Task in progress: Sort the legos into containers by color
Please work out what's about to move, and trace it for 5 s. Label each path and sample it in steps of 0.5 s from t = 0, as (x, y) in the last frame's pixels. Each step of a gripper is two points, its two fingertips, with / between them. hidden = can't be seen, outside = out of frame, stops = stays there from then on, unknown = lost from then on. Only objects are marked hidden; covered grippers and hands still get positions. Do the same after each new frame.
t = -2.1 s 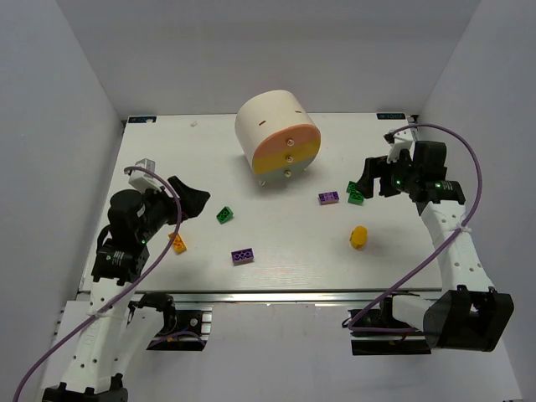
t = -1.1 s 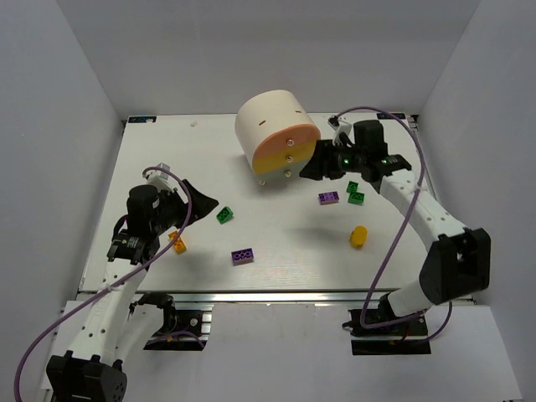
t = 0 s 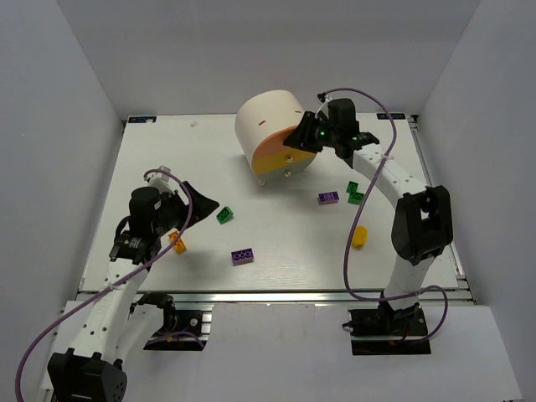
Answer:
orange drawer: (287, 140) (288, 143) (291, 151) stops
green lego brick: (224, 215) (224, 215) (224, 215) (224, 215) hidden hidden hidden hidden hidden (292, 147) (292, 147)
robot's left gripper: (201, 212)/(217, 203) (202, 212)/(218, 204) (205, 223)/(223, 213) (210, 216)/(230, 215) (213, 215)/(232, 223) (218, 207)/(229, 212) (222, 187)/(231, 190) (252, 132)/(261, 136) (277, 138)/(287, 143) (279, 123)/(286, 126) (223, 163)/(243, 166)
robot's right gripper: (284, 143)/(290, 145) (286, 146)/(291, 147) (294, 165)/(302, 167) (289, 186)/(305, 182) (304, 218)/(311, 199) (308, 218)/(316, 198) (316, 209)/(319, 205) (321, 206)/(323, 202) (326, 204)/(336, 194) (336, 193)/(345, 187) (347, 193)/(366, 185)

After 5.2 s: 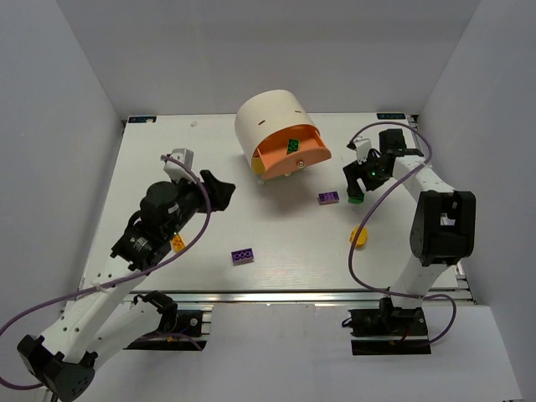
green lego brick: (356, 199) hidden (355, 197) (356, 185) (324, 166) (285, 155) (277, 165) stops
robot's left gripper: (215, 184)/(234, 184) (215, 199)/(233, 197) (216, 199)/(234, 197) (218, 202)/(236, 200) (224, 201)/(241, 200) (225, 200)/(243, 199) (223, 203)/(241, 200) (216, 212)/(235, 208) (210, 217)/(229, 212) (208, 221)/(227, 216) (207, 223)/(227, 217)
robot's right gripper: (349, 195)/(366, 185) (351, 203)/(361, 190) (354, 202)/(358, 195) (357, 202)/(359, 194) (307, 133)/(310, 122) (289, 141)/(294, 126) (327, 112)/(332, 108) (354, 151)/(368, 141) (357, 179)/(370, 168) (352, 185)/(364, 172) (351, 190)/(359, 175)

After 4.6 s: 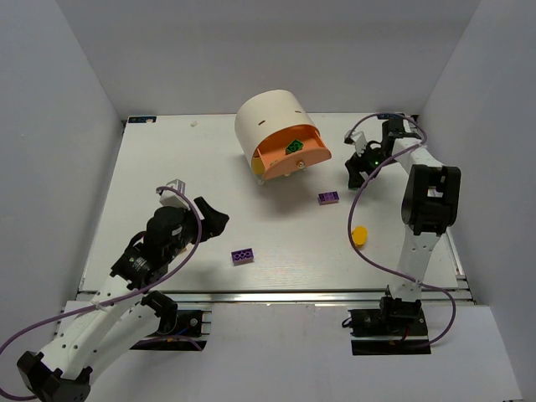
orange drawer: (291, 152) (291, 152) (291, 152) (291, 152) (291, 152) (291, 152) (291, 152) (290, 147) (287, 141) stops
small green lego brick: hidden hidden (345, 171) (316, 123) (294, 130) (273, 158) (272, 159) hidden hidden hidden hidden
robot's left gripper: (208, 221)/(227, 216) (207, 223)/(227, 217) (196, 231)/(216, 222) (182, 237)/(203, 226) (181, 236)/(202, 224) (180, 239)/(201, 227) (179, 239)/(201, 227) (179, 241)/(200, 229) (181, 241)/(202, 229) (182, 241)/(203, 229) (185, 240)/(207, 228)
robot's right gripper: (350, 186)/(360, 171) (353, 190)/(358, 179) (355, 177)/(358, 170) (319, 116)/(323, 107) (290, 139)/(294, 131) (288, 141)/(294, 130) (294, 151)/(294, 151) (299, 166)/(299, 166) (293, 154)/(293, 154) (290, 149)/(290, 149) (289, 184)/(300, 171)

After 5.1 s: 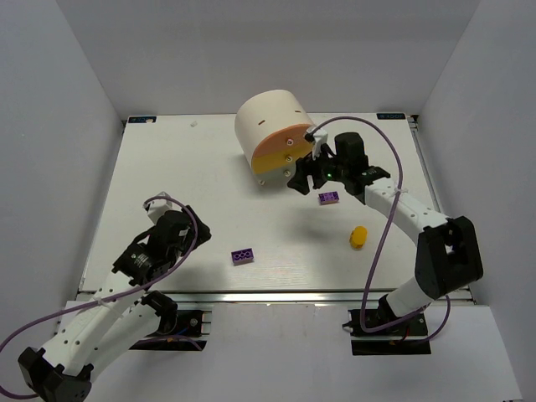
yellow drawer: (286, 157) (286, 157) (286, 157) (287, 155) (290, 158) (293, 163) stops
yellow rectangular lego brick: hidden hidden hidden hidden hidden hidden hidden hidden (178, 242) (181, 240) (192, 229)
robot's left gripper: (185, 240)/(207, 228) (186, 240)/(207, 228) (186, 239)/(208, 227) (186, 239)/(208, 227) (186, 238)/(208, 226) (187, 238)/(209, 226) (187, 242)/(209, 230) (176, 249)/(201, 236) (163, 249)/(187, 236) (171, 243)/(186, 234) (181, 240)/(190, 235)
robot's right gripper: (288, 183)/(302, 172) (286, 165)/(300, 166) (283, 157)/(294, 160) (285, 157)/(289, 158) (290, 164)/(294, 165) (295, 173)/(300, 174) (294, 182)/(310, 184) (297, 198)/(315, 192) (306, 229)/(316, 209) (309, 225)/(317, 207) (313, 208)/(321, 195)

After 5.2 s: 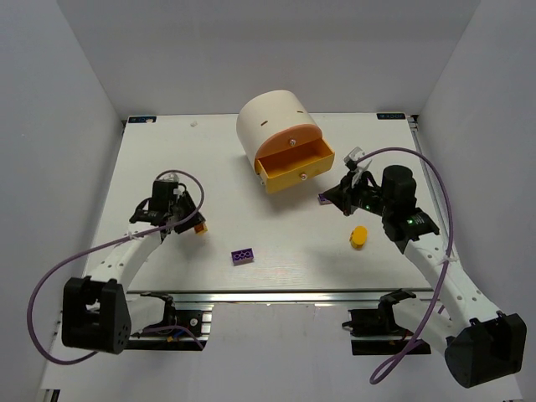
yellow rectangular lego brick: (198, 224) (243, 174) (274, 151) (278, 164) (281, 171) stops
yellow rounded lego piece: (358, 237) (358, 237) (358, 237) (358, 237) (358, 237) (358, 237) (358, 237) (358, 237) (335, 197) (305, 154) (280, 152)
robot's left gripper: (195, 223)/(204, 219) (235, 163)/(243, 164) (275, 146)/(284, 150) (274, 142)/(285, 151) (275, 141)/(279, 143) (227, 182)/(246, 185) (224, 202)/(241, 201) (223, 204)/(240, 201) (222, 205)/(240, 203) (221, 208)/(238, 205) (220, 209)/(238, 207)
robot's right gripper: (324, 193)/(324, 193) (327, 188)/(327, 188) (332, 188)/(332, 188) (336, 188)/(336, 188) (336, 197)/(342, 192) (342, 218)/(362, 211) (347, 230)/(372, 229) (349, 235)/(368, 238) (339, 211)/(348, 208) (302, 164)/(303, 149) (278, 159)/(278, 144)

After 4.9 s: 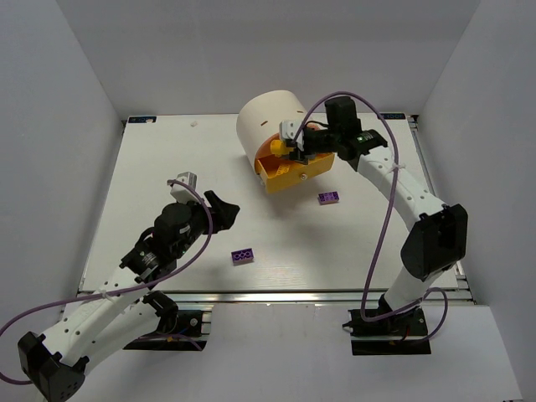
orange drawer: (289, 140) (289, 140) (289, 140) (289, 140) (287, 138) (286, 137) (286, 137) (284, 135) stops
yellow drawer: (295, 166) (295, 166) (295, 166) (291, 162) (287, 156) (286, 155) (286, 155) (284, 152) (284, 151) stops
yellow rounded lego piece: (281, 147) (276, 161) (269, 162) hidden hidden hidden hidden hidden hidden hidden hidden
robot's left gripper: (220, 209)/(238, 206) (220, 210)/(238, 208) (222, 212)/(239, 209) (220, 211)/(237, 208) (220, 212)/(237, 208) (220, 214)/(237, 210) (221, 218)/(238, 214) (224, 218)/(242, 213) stops
robot's right gripper: (280, 156)/(280, 141) (277, 162)/(279, 140) (297, 196)/(297, 196) (288, 176)/(288, 176) (281, 160)/(281, 160) (289, 190)/(298, 173) (288, 189)/(300, 190) (284, 163)/(294, 170) (283, 162)/(291, 169) (282, 163)/(286, 167) (284, 167)/(287, 169)

